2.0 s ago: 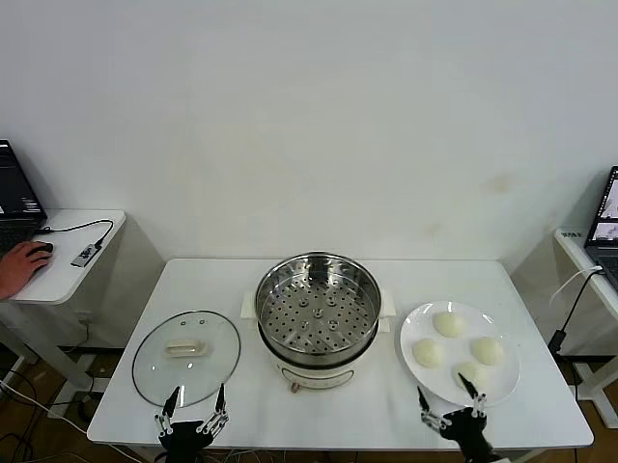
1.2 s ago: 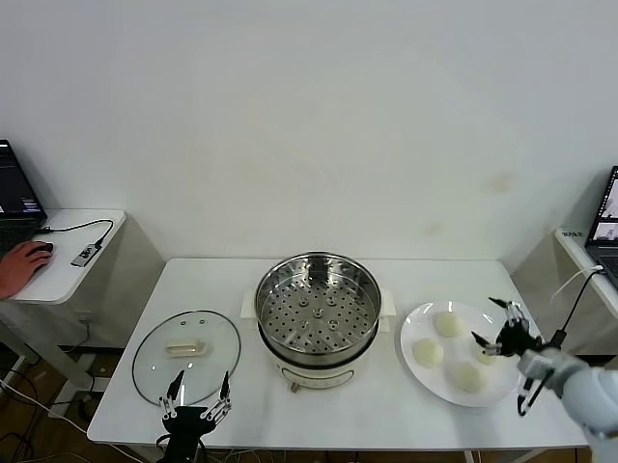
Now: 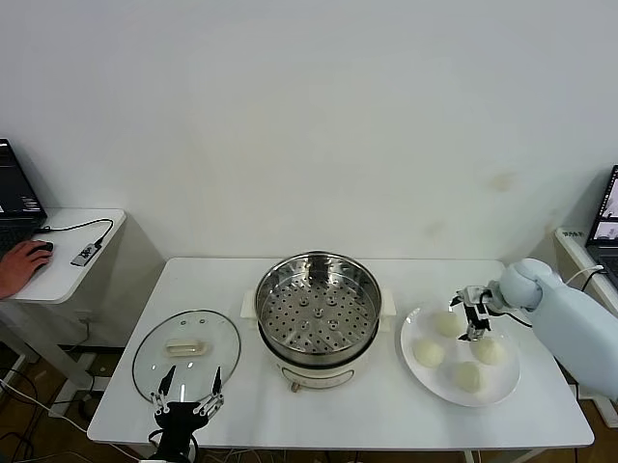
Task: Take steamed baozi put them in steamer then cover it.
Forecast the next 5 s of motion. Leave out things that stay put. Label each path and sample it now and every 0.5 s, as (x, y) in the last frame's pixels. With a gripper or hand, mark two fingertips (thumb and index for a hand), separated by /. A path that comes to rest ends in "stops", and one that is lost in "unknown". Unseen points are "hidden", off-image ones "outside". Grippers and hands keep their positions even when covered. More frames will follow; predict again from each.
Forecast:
white baozi: (449, 324) (446, 322) (452, 313) (427, 267) (357, 245) (323, 267) (314, 279) stops
robot's left gripper: (177, 365)/(221, 366) (177, 364)/(222, 365) (177, 363)/(221, 365) (177, 358)/(221, 360) (173, 356)/(217, 358) (169, 355)/(214, 357) (169, 355)/(213, 356) (168, 354)/(213, 355) (166, 350)/(211, 352) (160, 349)/(205, 351) (157, 353)/(202, 354)
robot's right gripper: (448, 308)/(455, 339) (445, 311)/(451, 333) (450, 293)/(456, 314) (399, 237)/(407, 260) (320, 246)/(335, 266) (301, 269)/(321, 283) (301, 275)/(328, 286) (312, 254)/(342, 275) (383, 257)/(402, 291) (431, 298)/(444, 334) (440, 324)/(452, 359)

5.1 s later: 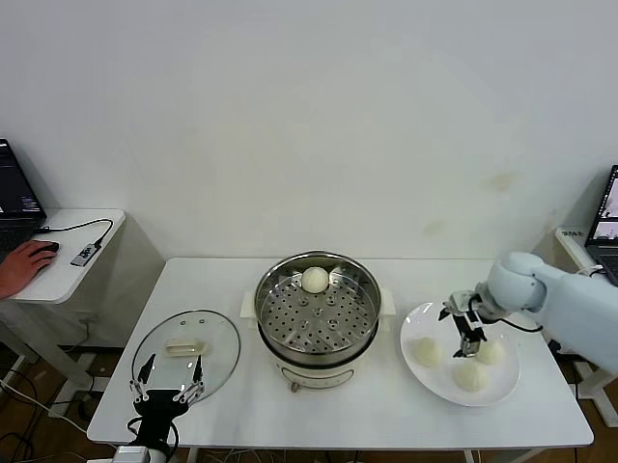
white baozi: (428, 352) (428, 352) (427, 351) (405, 317) (383, 282) (342, 272) (297, 297) (287, 307) stops
robot's left gripper: (156, 353)/(202, 354) (153, 352)/(199, 354) (154, 352)/(200, 353) (156, 350)/(201, 351) (158, 344)/(204, 346) (153, 342)/(199, 343) (149, 341)/(195, 342) (149, 343)/(195, 343) (150, 342)/(196, 342) (152, 340)/(198, 341) (156, 342)/(202, 343)
robot's right gripper: (439, 327)/(451, 362) (425, 336)/(436, 367) (423, 340)/(430, 363) (431, 315)/(437, 337) (392, 254)/(397, 278) (319, 268)/(323, 292) (286, 297)/(288, 320) (284, 299)/(285, 322) (289, 290)/(290, 319) (306, 270)/(312, 306) (387, 276)/(401, 313)

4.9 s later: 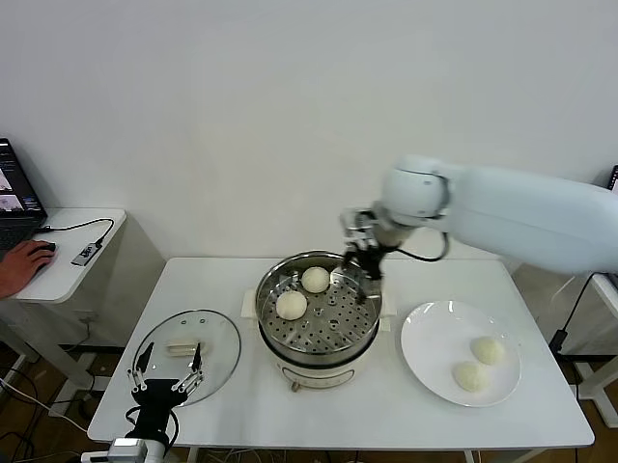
white baozi: (469, 376) (469, 376) (469, 376) (469, 376) (471, 375) (472, 365) (447, 321) (406, 257) (332, 281) (321, 311) (325, 329)
robot's left gripper: (155, 341)/(201, 342) (157, 346)/(203, 347) (158, 349)/(203, 351) (155, 350)/(201, 351) (154, 349)/(200, 351) (154, 348)/(200, 349) (155, 346)/(201, 347) (151, 346)/(197, 347) (147, 344)/(194, 344) (142, 346)/(189, 345) (142, 347)/(189, 345)
robot's right gripper: (369, 272)/(382, 309) (441, 310)/(455, 348) (480, 351)/(493, 390) (476, 359)/(488, 396) (468, 363)/(476, 393) (467, 357)/(473, 381) (459, 301)/(464, 325) (382, 246)/(389, 271) (317, 282)/(334, 303) (310, 312)/(333, 327) (310, 323)/(341, 338)

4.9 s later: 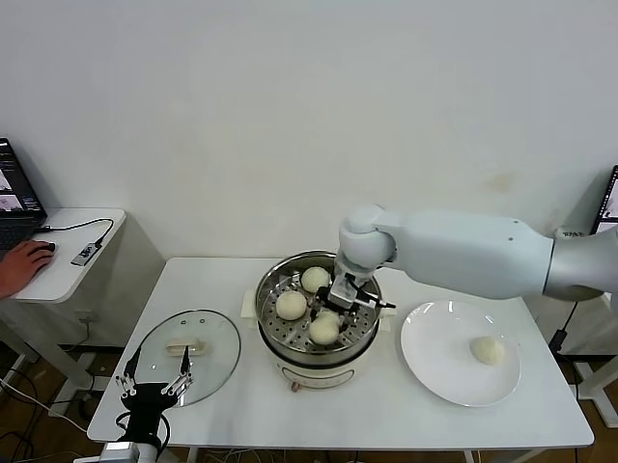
white baozi: (488, 350) (488, 350) (488, 350) (488, 350) (488, 350) (488, 350) (488, 349) (489, 348) (488, 333) (439, 266) (358, 268)
human hand: (20, 244)/(49, 243) (20, 244)/(49, 243) (23, 243)/(51, 241) (27, 242)/(50, 241) (3, 254)/(13, 256) outside outside outside outside outside outside
robot's right gripper: (312, 326)/(339, 338) (314, 299)/(347, 321) (371, 265)/(392, 298) (449, 285)/(461, 320) (480, 315)/(491, 349) (489, 327)/(499, 361) (485, 334)/(494, 364) (485, 337)/(491, 360) (479, 314)/(485, 336) (422, 253)/(427, 277) (352, 261)/(354, 285)

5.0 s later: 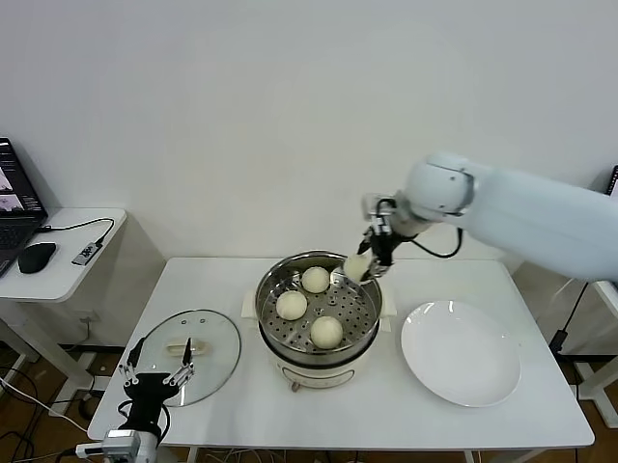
white baozi: (358, 268) (343, 284) (347, 296) stops
robot's left gripper: (145, 336)/(191, 337) (144, 337)/(190, 337) (146, 337)/(192, 337) (145, 336)/(192, 336) (145, 337)/(191, 337) (150, 336)/(197, 336) (149, 342)/(188, 358) (177, 343)/(193, 366) (187, 331)/(195, 353) (186, 320)/(191, 342) (185, 315)/(189, 337)
robot's right gripper: (352, 261)/(354, 285) (345, 278)/(345, 302) (348, 280)/(348, 311) (342, 261)/(337, 297) (358, 241)/(339, 276) (422, 250)/(387, 273) (554, 313)/(506, 316) (594, 345)/(542, 340) (601, 360)/(547, 353) (595, 365)/(543, 359) (592, 367)/(540, 362)

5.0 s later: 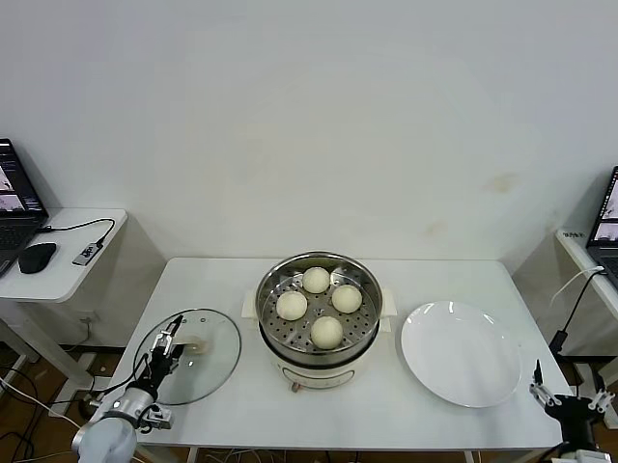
glass lid with cream handle: (187, 357) (187, 357) (182, 353) (157, 339) (166, 309) (223, 290) (268, 292) (307, 298) (318, 301) stops
robot's left gripper: (185, 315)/(189, 337) (186, 314)/(189, 331) (186, 322)/(187, 325) (157, 306)/(159, 308) (158, 265)/(160, 267) (225, 249)/(226, 252) (289, 246)/(290, 248) (319, 257)/(319, 259) (324, 259)/(324, 262) stops
robot's right gripper: (592, 367)/(540, 362) (586, 369)/(535, 363) (581, 368)/(531, 363) (569, 364)/(520, 361) (551, 362)/(503, 361) (539, 363)/(492, 363) (527, 363)/(482, 364) (526, 365)/(481, 366) (523, 365)/(479, 367) stops

